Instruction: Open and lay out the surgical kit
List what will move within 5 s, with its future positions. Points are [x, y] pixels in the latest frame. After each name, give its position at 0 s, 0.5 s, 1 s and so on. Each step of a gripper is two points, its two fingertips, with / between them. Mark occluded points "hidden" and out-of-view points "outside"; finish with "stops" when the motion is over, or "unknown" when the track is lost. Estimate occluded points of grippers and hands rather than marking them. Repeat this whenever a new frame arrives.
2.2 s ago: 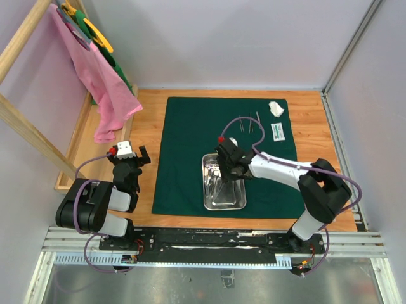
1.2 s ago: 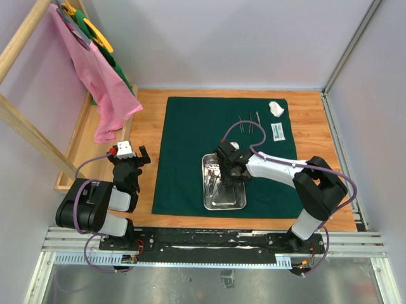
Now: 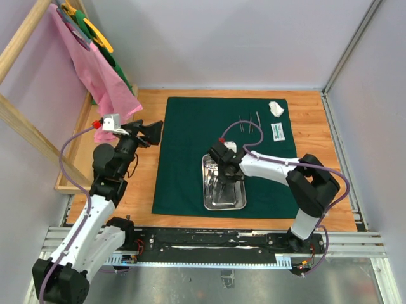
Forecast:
short ring-handled forceps: [213, 178] [214, 179] [214, 180] [214, 180] [214, 180] [213, 179] [214, 174] [213, 145] [201, 123] [184, 121] [181, 122]
steel scissors: [222, 182] [222, 180] [222, 179] [222, 179] [222, 179] [222, 179] [217, 179] [212, 179] stops
left gripper: [163, 122]/[141, 120] [187, 134]/[169, 123] [211, 152]/[196, 137] [222, 180]/[211, 178] [220, 176]/[210, 176] [217, 175]/[212, 175] [217, 170]/[213, 169] [215, 139]/[211, 139] [204, 116]/[200, 116] [187, 115]/[184, 115] [186, 116]/[180, 115]
right gripper: [221, 183]/[226, 182] [224, 176]/[231, 175] [230, 172]/[238, 169] [244, 177]/[245, 168] [241, 180]/[241, 171] [242, 182]/[242, 173] [241, 182]/[241, 173] [243, 180]/[243, 171] [244, 179]/[244, 170] [242, 179]/[242, 170] [241, 179]/[241, 170]

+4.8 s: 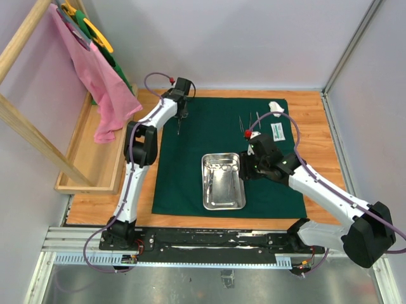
long ring-handled forceps: [211, 179] [211, 179] [211, 179] [211, 179] [211, 179] [213, 179] [215, 171] [222, 151] [199, 119] [199, 122] [199, 126]
left gripper: [182, 117]/[179, 117] [196, 122]/[186, 121] [221, 163]/[210, 162] [221, 166]/[212, 165] [218, 167]/[210, 166] [216, 169]/[211, 168] [218, 162]/[214, 161] [225, 141]/[221, 141] [201, 110]/[197, 110] [201, 113]/[198, 113] [202, 118]/[197, 118]
right gripper: [241, 179]/[241, 170] [242, 179]/[242, 170] [248, 180]/[247, 171] [251, 187]/[250, 178] [251, 188]/[250, 179] [250, 189]/[249, 180] [250, 189]/[249, 180] [251, 189]/[249, 180] [250, 189]/[249, 180] [244, 187]/[243, 178] [241, 185]/[240, 177]

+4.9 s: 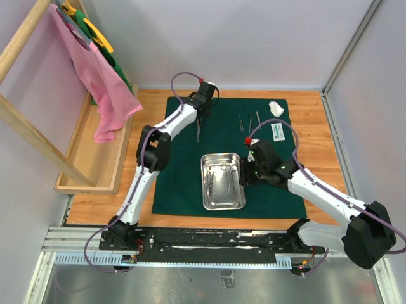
left gripper: [201, 118]/[197, 118] [206, 118]/[195, 117] [222, 145]/[210, 145] [219, 167]/[208, 165] [222, 172]/[211, 170] [223, 172]/[212, 171] [222, 173]/[213, 172] [221, 167]/[211, 166] [221, 161]/[209, 161] [209, 166]/[196, 168] [203, 164]/[194, 163]
right gripper: [241, 186]/[240, 177] [241, 185]/[240, 177] [249, 187]/[247, 178] [251, 191]/[250, 182] [251, 193]/[250, 184] [251, 194]/[249, 185] [251, 195]/[249, 186] [251, 195]/[249, 186] [251, 195]/[249, 186] [241, 186]/[240, 178] [225, 183]/[228, 179]

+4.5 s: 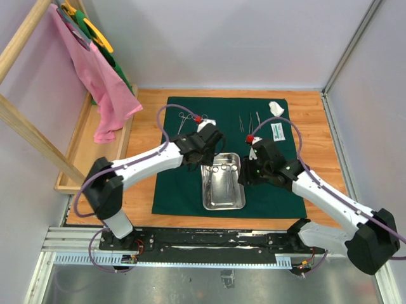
long steel scalpel handle: [211, 183] [211, 183] [211, 183] [211, 183] [214, 184] [216, 185] [216, 185] [216, 185] [217, 185] [219, 188] [219, 189]
steel scissors: [211, 179] [211, 179] [211, 179] [212, 179] [215, 179] [218, 179] [221, 179] stops
left gripper: [208, 167]/[195, 168] [203, 164]/[194, 162] [197, 161]/[193, 156] [194, 161]/[191, 155] [195, 161]/[192, 155] [196, 162]/[194, 155] [197, 163]/[195, 156] [196, 163]/[195, 156] [192, 164]/[190, 157] [188, 165]/[186, 158] [194, 169]/[193, 162]
right gripper: [240, 185]/[239, 177] [224, 183]/[227, 179] [207, 181]/[215, 181] [207, 185]/[215, 184] [210, 182]/[216, 182] [212, 179]/[218, 179] [216, 177]/[222, 177] [213, 182]/[223, 181] [213, 179]/[221, 179] [214, 178]/[222, 179] [222, 182]/[229, 182]

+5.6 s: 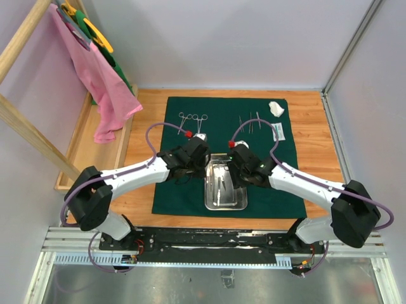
steel tray: [225, 182] [225, 182] [225, 182] [217, 181] stops
slim steel scalpel handle: [213, 183] [213, 183] [213, 183] [206, 182] [206, 181] [210, 181] [217, 181] [232, 178] [263, 174] [274, 177] [276, 179]
long steel scalpel handle: [219, 189] [219, 189] [219, 189] [211, 186] [211, 185] [212, 185] stops
steel scissors: [221, 177] [221, 177] [221, 177] [214, 178] stops
left gripper: [206, 177]/[204, 170] [202, 174]/[202, 166] [198, 170]/[200, 161] [192, 173]/[194, 165] [190, 174]/[192, 166] [191, 174]/[193, 165] [191, 173]/[193, 164] [192, 172]/[194, 164] [193, 170]/[196, 162] stops
right gripper: [234, 188]/[242, 186] [223, 185]/[232, 184] [212, 180]/[222, 180] [201, 180]/[211, 179] [202, 177]/[208, 177] [207, 179]/[212, 178] [214, 182]/[219, 180] [229, 180]/[233, 179] [261, 177]/[265, 177] [272, 179]/[277, 179] [251, 182]/[262, 180]

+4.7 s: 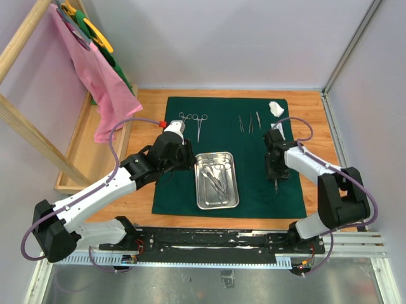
long steel scalpel handle: [214, 184] [214, 184] [214, 184] [214, 182] [213, 177] [232, 174] [253, 180] [256, 185] stops
left gripper: [193, 168]/[197, 160] [188, 168]/[193, 158] [185, 168]/[191, 157] stops
right gripper: [270, 180]/[281, 180] [234, 183]/[243, 180] [215, 185]/[222, 182] [214, 185]/[219, 183] [213, 180]/[218, 179] [231, 177]/[236, 176] [252, 183]/[256, 183] [254, 188]/[260, 187] stops

